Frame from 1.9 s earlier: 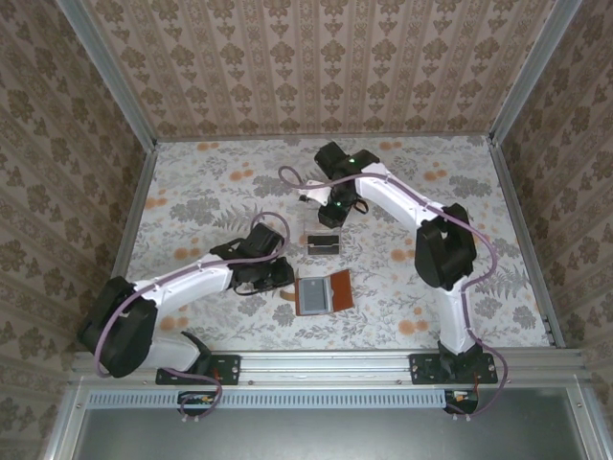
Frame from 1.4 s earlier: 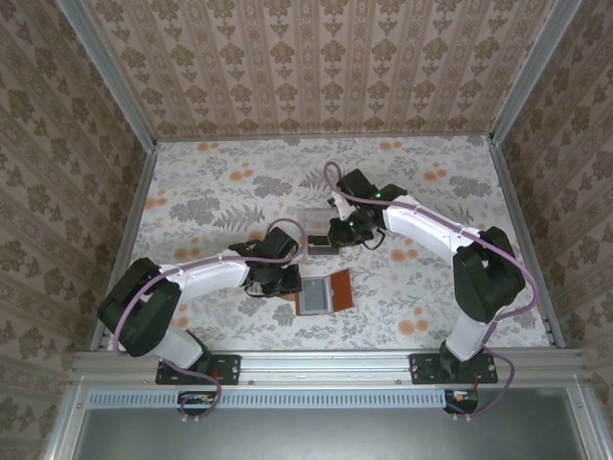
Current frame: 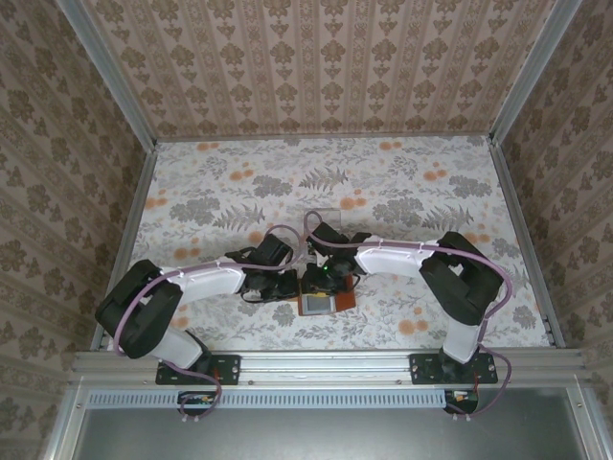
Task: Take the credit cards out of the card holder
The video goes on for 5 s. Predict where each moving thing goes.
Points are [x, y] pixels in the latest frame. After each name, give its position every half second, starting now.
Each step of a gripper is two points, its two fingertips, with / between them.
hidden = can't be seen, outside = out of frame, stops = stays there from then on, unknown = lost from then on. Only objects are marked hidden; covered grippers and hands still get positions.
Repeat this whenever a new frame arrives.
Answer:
robot's left gripper: [295, 294]/[296, 294] [295, 294]/[296, 294] [294, 294]/[295, 293] [293, 294]/[294, 293] [301, 291]/[302, 291] [305, 290]/[307, 290] stops
robot's right gripper: [306, 293]/[314, 294] [315, 295]/[336, 293] [332, 293]/[351, 290] [336, 293]/[356, 288] [339, 290]/[352, 287] [346, 297]/[354, 295] [343, 292]/[356, 290] [328, 283]/[334, 284] [318, 287]/[324, 289] stops

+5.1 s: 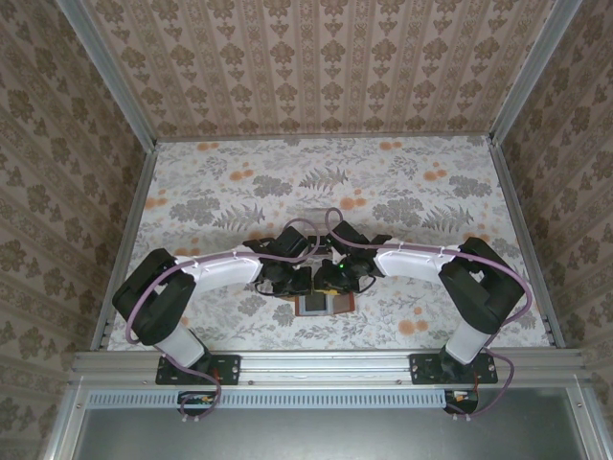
robot's right gripper: [317, 289]/[324, 291] [316, 289]/[325, 291] [320, 289]/[334, 291] [319, 287]/[333, 289] [318, 288]/[332, 291] [323, 288]/[337, 290] [323, 288]/[334, 290] [324, 292]/[335, 293] [324, 294]/[332, 296] [327, 292]/[329, 292] [332, 289]/[333, 289]

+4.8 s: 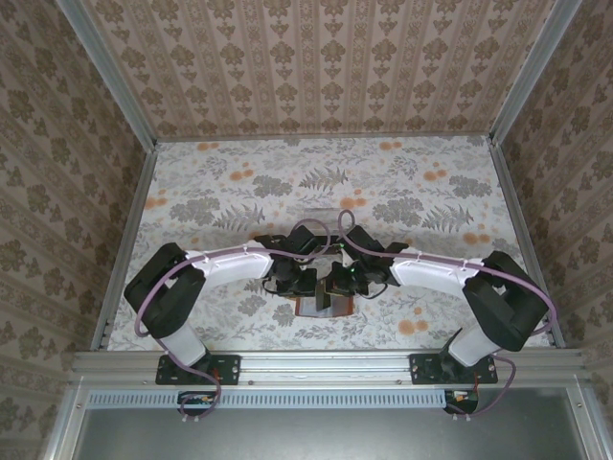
black credit card: [324, 294] [331, 293] [333, 292] [333, 292] [332, 289] [337, 278] [334, 262] [329, 246] [325, 234] [326, 231] [327, 227]
robot's left gripper: [307, 295]/[310, 295] [303, 295]/[305, 295] [295, 294]/[298, 294] [289, 301]/[292, 301] [290, 302]/[292, 302] [290, 290]/[292, 289] [286, 290]/[289, 289] [272, 289]/[275, 288] [265, 285]/[268, 284] stops
robot's right gripper: [327, 290]/[328, 290] [336, 289]/[337, 289] [338, 288]/[339, 288] [338, 289]/[338, 289] [335, 285]/[336, 285] [341, 275]/[342, 275] [338, 261]/[338, 260] [325, 244]/[325, 243] [325, 231]/[325, 231] [325, 235]/[324, 234] [324, 233]/[324, 228]

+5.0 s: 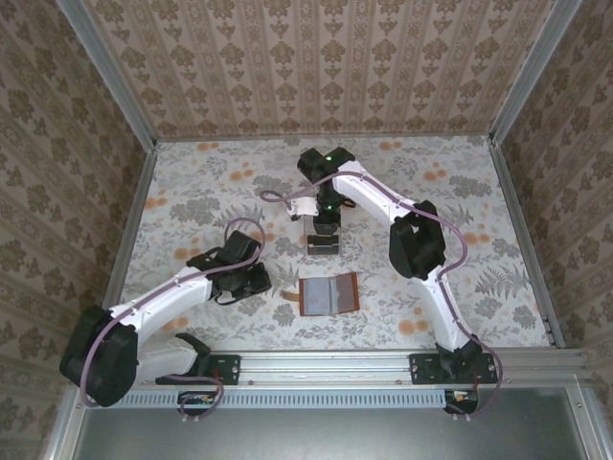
black credit card: [327, 227] [325, 241] [324, 243] [324, 243] [324, 243] [324, 243] [324, 243] [324, 243] hidden hidden hidden
robot's left gripper: [263, 285]/[266, 284] [280, 277]/[283, 276] [297, 277]/[300, 277] [299, 282]/[302, 282] [298, 286]/[300, 286] [297, 289]/[299, 289] [299, 288]/[301, 288] [294, 297]/[296, 297] stops
robot's right gripper: [324, 233]/[324, 228] [325, 229]/[328, 222] [328, 229]/[335, 225] [322, 240]/[328, 239] [318, 257]/[325, 258] [314, 277]/[320, 277] [313, 286]/[319, 287] [310, 295]/[315, 295] [307, 297]/[317, 298] [322, 296]/[337, 294] [334, 294]/[342, 292]

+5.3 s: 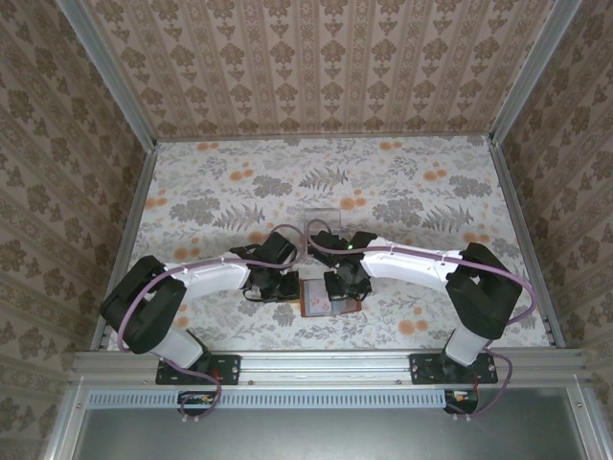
robot's left gripper: [294, 297]/[296, 297] [291, 296]/[293, 296] [304, 290]/[306, 289] [310, 292]/[311, 292] stops
robot's right gripper: [342, 296]/[343, 296] [347, 299]/[358, 297] [334, 289]/[341, 288] [319, 287]/[325, 289] [319, 290]/[327, 291] [323, 290]/[332, 292] [318, 287]/[324, 288] [316, 289]/[324, 291] [322, 289]/[332, 290] stops

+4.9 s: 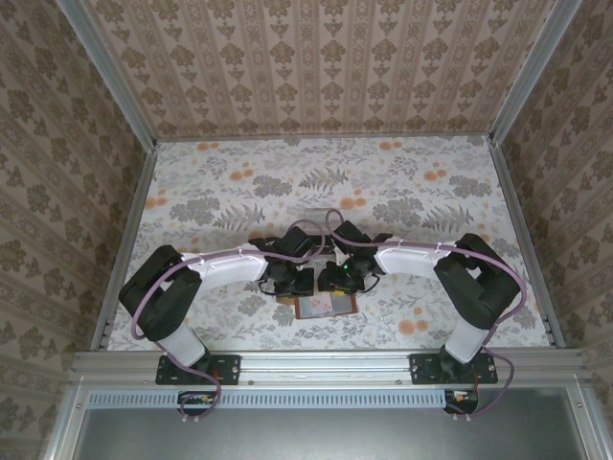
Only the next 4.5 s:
pale pink patterned credit card: [321, 298] [321, 298] [321, 297] [328, 297] [334, 296] [331, 296] [331, 296] [331, 287] [333, 267] [335, 248]
robot's left gripper: [307, 294]/[309, 294] [307, 295]/[308, 294] [306, 294]/[308, 294] [306, 294]/[308, 294] [305, 294]/[307, 294] [304, 293]/[306, 293] [296, 285]/[299, 285] [287, 295]/[289, 295] [291, 295]/[292, 295] [284, 283]/[286, 283]
robot's right gripper: [322, 290]/[332, 292] [321, 290]/[327, 291] [323, 289]/[324, 289] [335, 287]/[336, 287] [339, 286]/[340, 286] [333, 286]/[337, 287] [331, 288]/[335, 289] [335, 293]/[337, 294] [340, 288]/[341, 288] [337, 252]/[337, 252]

